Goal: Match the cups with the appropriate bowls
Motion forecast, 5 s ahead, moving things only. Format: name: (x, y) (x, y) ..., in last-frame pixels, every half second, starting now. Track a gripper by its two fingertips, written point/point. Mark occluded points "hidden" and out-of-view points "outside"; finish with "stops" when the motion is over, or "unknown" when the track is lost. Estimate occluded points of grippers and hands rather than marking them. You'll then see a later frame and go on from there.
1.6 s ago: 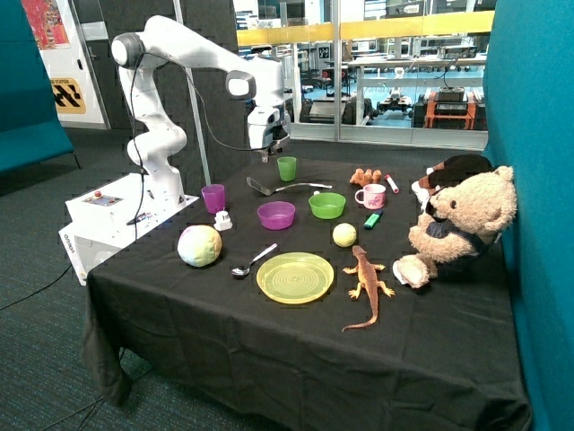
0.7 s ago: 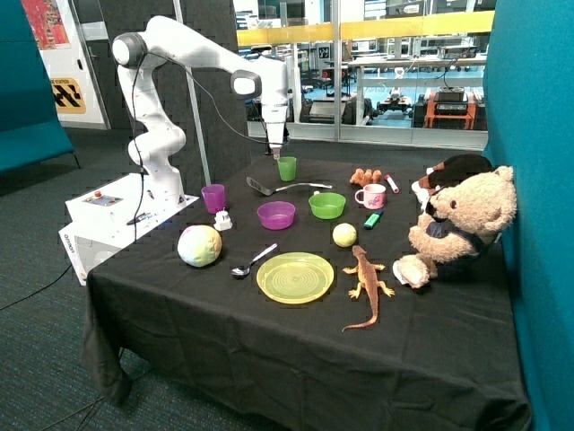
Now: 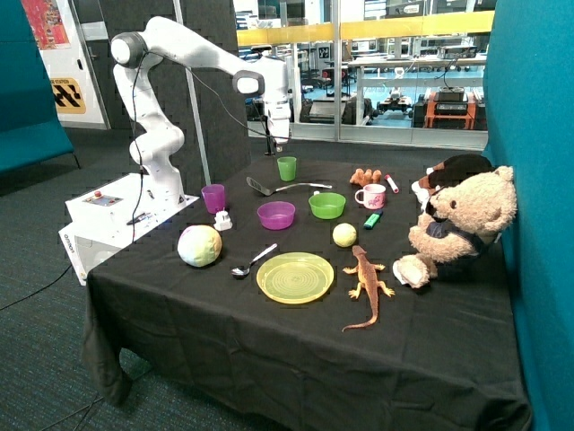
gripper: (280, 151)/(278, 148) (278, 149)/(276, 146) (279, 149)/(275, 146) (282, 150)/(278, 147) (285, 154)/(281, 150) (289, 154)/(285, 151) (290, 157)/(287, 154) (292, 159)/(289, 156) (294, 160)/(290, 157) (294, 163)/(290, 159) (296, 165)/(292, 162)

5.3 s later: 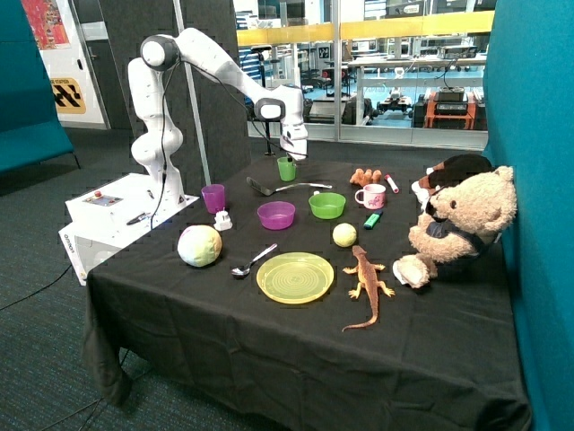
green cup: (287, 169) (287, 169) (287, 169) (287, 169) (286, 169) (285, 168) (284, 167) (286, 164) (291, 161) (295, 158) (300, 163)
gripper: (296, 167)/(292, 163) (294, 167)/(291, 164) (292, 166)/(291, 165) (292, 166)/(291, 165) (290, 166)/(290, 166) (290, 165)/(290, 165) (289, 164)/(289, 164) (289, 159)/(289, 159) (294, 154)/(294, 154) (297, 154)/(297, 154) (297, 158)/(298, 158)

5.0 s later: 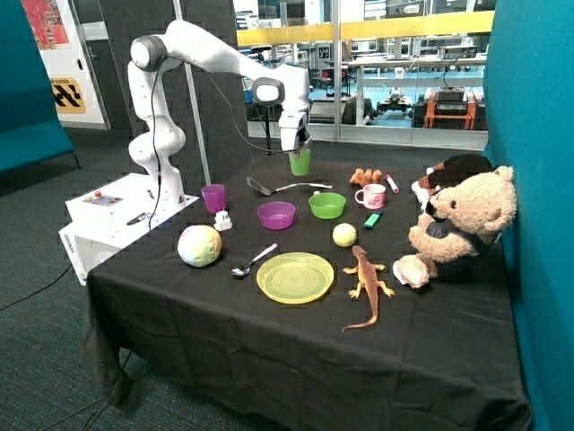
green cup: (300, 163) (304, 165) (308, 169) (310, 174) (316, 177) (323, 181) (325, 190) (325, 195) stops
gripper: (297, 158)/(298, 158) (300, 161)/(301, 161) (305, 164)/(305, 163) (304, 169)/(305, 169) (310, 172)/(310, 171) (319, 176)/(320, 176) (321, 186)/(321, 186) (323, 191)/(323, 191) (323, 196)/(323, 195) stops

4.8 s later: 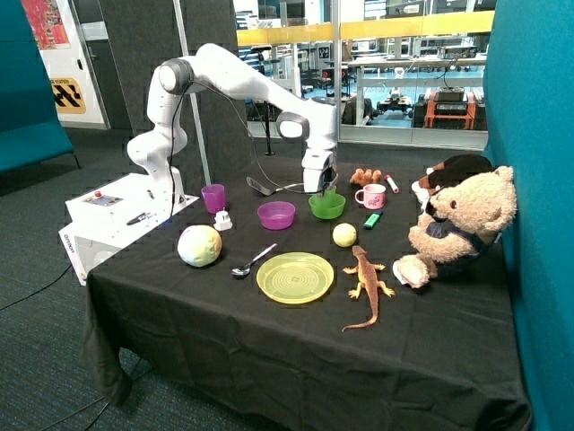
gripper: (321, 197)/(322, 196) (320, 196)/(322, 193) (318, 191)/(320, 188) (304, 181)/(307, 176) (283, 174)/(288, 168) (263, 172)/(269, 166) (252, 161)/(260, 156) (239, 165)/(246, 160) (221, 170)/(229, 165) (208, 174)/(216, 168) (200, 181)/(208, 175)

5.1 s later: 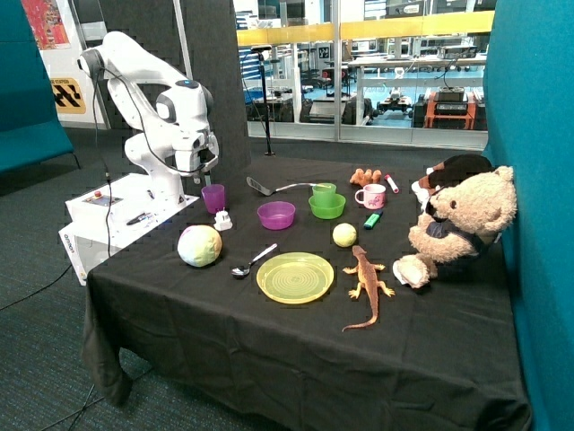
purple cup: (213, 198) (213, 198) (213, 198) (213, 198) (214, 198) (214, 198) (215, 198) (216, 198) (217, 195) (222, 185) (230, 178)
gripper: (200, 182)/(207, 176) (200, 187)/(207, 181) (202, 192)/(209, 186) (200, 197)/(207, 191) (202, 199)/(209, 193) (206, 201)/(212, 196) (209, 200)/(213, 197) (212, 199)/(212, 198) (212, 198)/(212, 197) (215, 188)/(215, 188) (223, 178)/(224, 178)

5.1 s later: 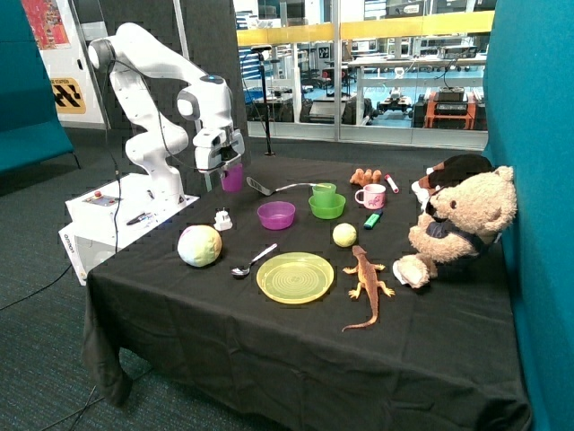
purple cup: (231, 177) (238, 176) (249, 175) (258, 179) (264, 186) (270, 193) (273, 201) (276, 207) stops
gripper: (225, 178)/(225, 177) (229, 176)/(230, 176) (240, 174)/(241, 174) (250, 178)/(250, 178) (256, 185)/(257, 184) (262, 191)/(262, 190) (265, 201)/(266, 201) (267, 208)/(268, 207) (270, 209)/(270, 208) (269, 208)/(270, 207) (263, 208)/(269, 204)

